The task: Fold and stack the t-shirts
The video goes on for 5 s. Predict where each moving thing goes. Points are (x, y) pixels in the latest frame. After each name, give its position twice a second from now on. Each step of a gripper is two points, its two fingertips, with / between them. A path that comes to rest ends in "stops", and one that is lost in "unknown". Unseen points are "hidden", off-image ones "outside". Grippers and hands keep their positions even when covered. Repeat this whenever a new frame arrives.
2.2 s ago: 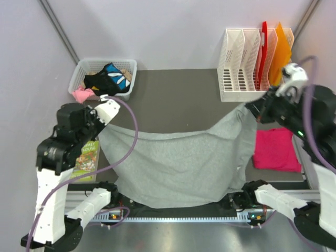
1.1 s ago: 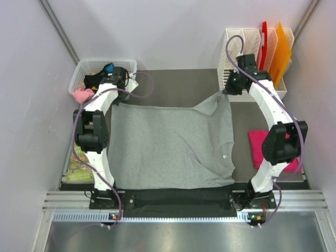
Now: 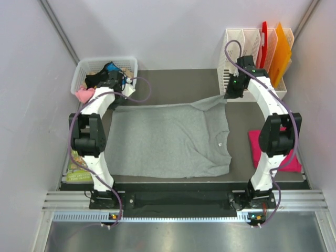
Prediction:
gray t-shirt: (170, 139) (169, 142) (168, 144) (167, 149) (167, 148) (167, 149) (167, 149) (167, 149) (167, 149) (167, 148) (166, 144)
robot's left gripper: (108, 108)/(108, 108) (106, 108)/(106, 108) (106, 116)/(106, 116) (105, 125)/(105, 125) (109, 121)/(109, 121) (106, 136)/(106, 136) (103, 127)/(111, 134) (115, 123)/(121, 128) (114, 124)/(120, 129) (113, 125)/(118, 129) (113, 121)/(118, 125)
robot's right gripper: (226, 98)/(226, 98) (230, 109)/(230, 109) (232, 111)/(232, 111) (230, 132)/(230, 132) (226, 124)/(226, 124) (230, 142)/(230, 142) (227, 138)/(232, 139) (223, 126)/(226, 127) (222, 124)/(225, 124) (223, 127)/(225, 128) (223, 122)/(225, 123)

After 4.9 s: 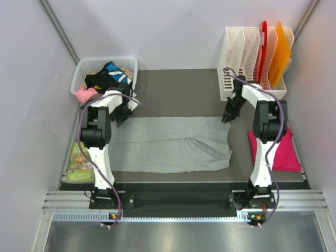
robot's left gripper: (113, 122)/(118, 126) (114, 117)/(119, 122) (113, 122)/(120, 129) (115, 142)/(121, 148) (116, 143)/(122, 149) (116, 145)/(122, 151) stops
robot's right gripper: (223, 122)/(225, 123) (224, 120)/(227, 121) (204, 139)/(209, 138) (206, 150)/(210, 148) (206, 147)/(209, 146) (208, 137)/(209, 137) (210, 129)/(212, 129) (208, 121)/(215, 120) (206, 148)/(211, 146) (205, 137)/(211, 136) (207, 126)/(212, 125)

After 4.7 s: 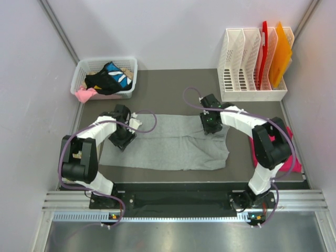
robot's left gripper: (117, 146)/(123, 151) (117, 146)/(123, 151) (117, 146)/(123, 151) (118, 147)/(122, 150) (117, 147)/(122, 152) (116, 147)/(122, 152) (115, 148)/(120, 153) (113, 149)/(118, 154) (113, 149)/(118, 154) (113, 150)/(118, 154) (114, 133)/(120, 137)
robot's right gripper: (207, 133)/(212, 132) (207, 122)/(212, 121) (211, 123)/(217, 123) (209, 138)/(214, 139) (211, 137)/(216, 137) (208, 133)/(212, 134) (208, 134)/(209, 134) (207, 120)/(207, 120) (215, 145)/(215, 145) (206, 151)/(212, 151) (215, 124)/(220, 125)

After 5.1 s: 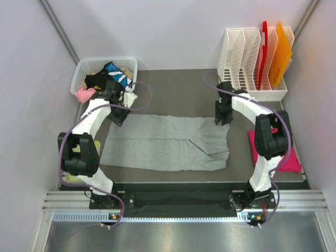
robot's left gripper: (115, 122)/(121, 126) (122, 129)/(126, 132) (114, 131)/(119, 134) (117, 121)/(122, 122) (110, 130)/(116, 133) (110, 149)/(115, 152) (105, 163)/(112, 167) (105, 163)/(112, 168) (110, 162)/(110, 162) (107, 159)/(112, 162) (108, 167)/(114, 170)
robot's right gripper: (217, 124)/(221, 124) (218, 126)/(221, 127) (222, 125)/(225, 126) (216, 107)/(219, 108) (220, 109)/(225, 110) (218, 153)/(223, 153) (220, 160)/(228, 161) (219, 156)/(227, 157) (223, 158)/(224, 158) (223, 151)/(224, 151) (223, 152)/(224, 152)

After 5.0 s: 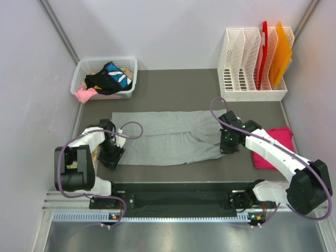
gray t-shirt: (166, 138) (168, 137) (168, 137) (169, 138) (169, 138) (171, 139) (171, 139) (171, 138) (171, 140) (172, 144) (173, 144)
robot's left gripper: (108, 167)/(115, 170) (109, 162)/(114, 164) (113, 163)/(113, 163) (111, 153)/(111, 153) (108, 163)/(114, 166) (108, 161)/(114, 164) (107, 158)/(114, 161) (112, 160)/(112, 160) (107, 157)/(109, 158) (105, 160)/(108, 162) (108, 165)/(114, 168)
robot's right gripper: (223, 152)/(224, 152) (227, 151)/(227, 151) (227, 151)/(227, 151) (227, 149)/(227, 149) (227, 150)/(227, 150) (231, 150)/(232, 150) (231, 150)/(232, 150) (231, 147)/(232, 148) (231, 151)/(232, 151) (233, 156)/(234, 156) (232, 155)/(233, 155)

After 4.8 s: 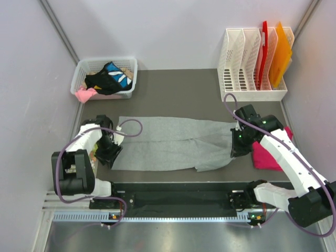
gray t-shirt: (173, 144) (173, 144) (173, 144) (173, 144) (173, 143) (178, 139) (179, 137) (181, 137) stops
robot's left gripper: (105, 165)/(111, 168) (109, 166)/(115, 168) (113, 167)/(113, 167) (110, 161)/(110, 161) (110, 160)/(110, 160) (112, 142)/(112, 142) (114, 134)/(114, 134) (117, 128)/(117, 128) (115, 122)/(120, 126) (121, 113)/(129, 120) (122, 137)/(129, 143)
robot's right gripper: (233, 156)/(233, 156) (232, 155)/(232, 155) (231, 153)/(232, 153) (232, 154)/(233, 154) (232, 151)/(233, 151) (232, 142)/(232, 142) (232, 135)/(233, 135) (234, 134)/(234, 134) (234, 135)/(234, 135) (233, 135)/(233, 135) (232, 129)/(233, 129)

